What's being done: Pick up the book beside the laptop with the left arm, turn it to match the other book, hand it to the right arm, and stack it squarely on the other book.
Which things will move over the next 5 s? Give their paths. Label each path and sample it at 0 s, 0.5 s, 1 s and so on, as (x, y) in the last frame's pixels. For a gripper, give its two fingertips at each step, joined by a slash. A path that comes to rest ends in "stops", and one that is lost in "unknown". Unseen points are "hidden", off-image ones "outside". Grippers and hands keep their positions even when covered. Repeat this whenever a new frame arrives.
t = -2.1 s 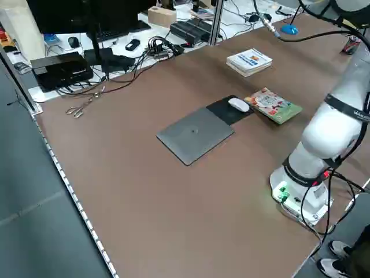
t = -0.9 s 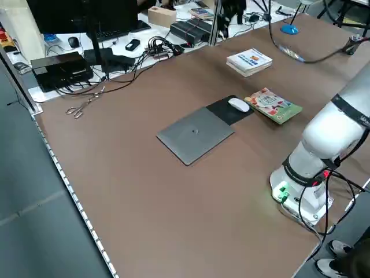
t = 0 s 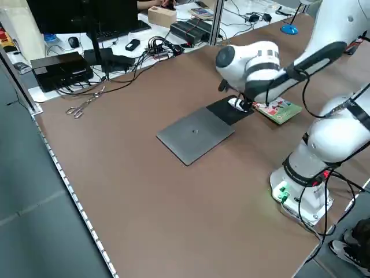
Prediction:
green illustrated book: (273, 105) (273, 105) (273, 105) (273, 105) (273, 105) (273, 103) (272, 102) (268, 98) hidden hidden hidden
robot's left gripper: (260, 90)/(252, 108) (276, 105)/(266, 119) (275, 112)/(266, 126) (280, 106)/(271, 119) (282, 107)/(274, 120) (279, 110)/(273, 121) (275, 110)/(273, 114) (270, 105)/(268, 108) (266, 99)/(264, 102) (264, 81)/(262, 84) (258, 58)/(255, 60)

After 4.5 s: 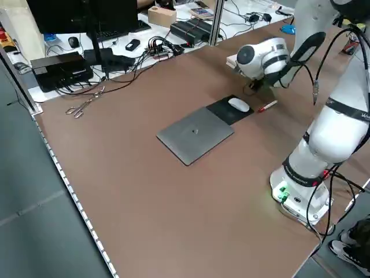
robot's left gripper: (264, 81)/(262, 84) (258, 58)/(255, 60) (243, 45)/(240, 48) (237, 41)/(234, 43) (239, 42)/(236, 44) (247, 47)/(245, 49) (244, 52)/(241, 53) (239, 51)/(237, 52) (239, 53)/(237, 54) (240, 54)/(238, 54) (243, 53)/(240, 53)
robot's right gripper: outside outside outside outside outside outside outside outside outside outside (294, 6)/(294, 6)

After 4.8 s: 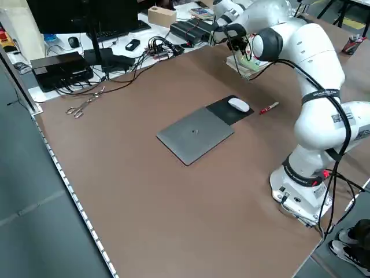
robot's left gripper: (242, 53)/(239, 53) (245, 52)/(236, 52) (245, 53)/(234, 52) (245, 42)/(232, 45) (228, 28)/(212, 34) (226, 10)/(210, 13) outside/(204, 4) (223, 11)/(207, 18) (226, 13)/(209, 19) stops
robot's right gripper: (299, 2)/(299, 2) (286, 13)/(286, 13) (273, 27)/(272, 27) (262, 41)/(262, 41) (250, 45)/(250, 44) (244, 52)/(244, 52) (243, 54)/(243, 54) (243, 54)/(243, 54) (245, 54)/(245, 54) stops

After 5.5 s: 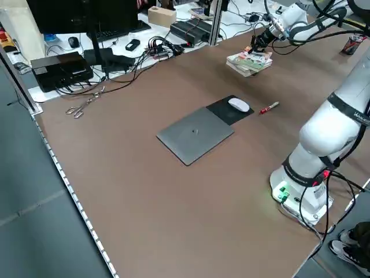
robot's right gripper: (248, 53)/(248, 53) (249, 54)/(249, 54) (251, 54)/(251, 54) (252, 54)/(252, 54) (253, 54)/(253, 54) (251, 53)/(251, 53) (246, 52)/(246, 51) (241, 60)/(241, 59) (240, 59)/(239, 59) (238, 58)/(238, 57) (237, 57)/(237, 57)

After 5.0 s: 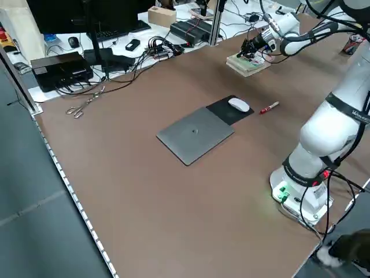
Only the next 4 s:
robot's right gripper: (237, 57)/(237, 57) (236, 57)/(236, 56) (236, 56)/(235, 56) (235, 43)/(235, 42) (245, 36)/(244, 34) (268, 22)/(259, 15) (290, 1)/outside outside outside

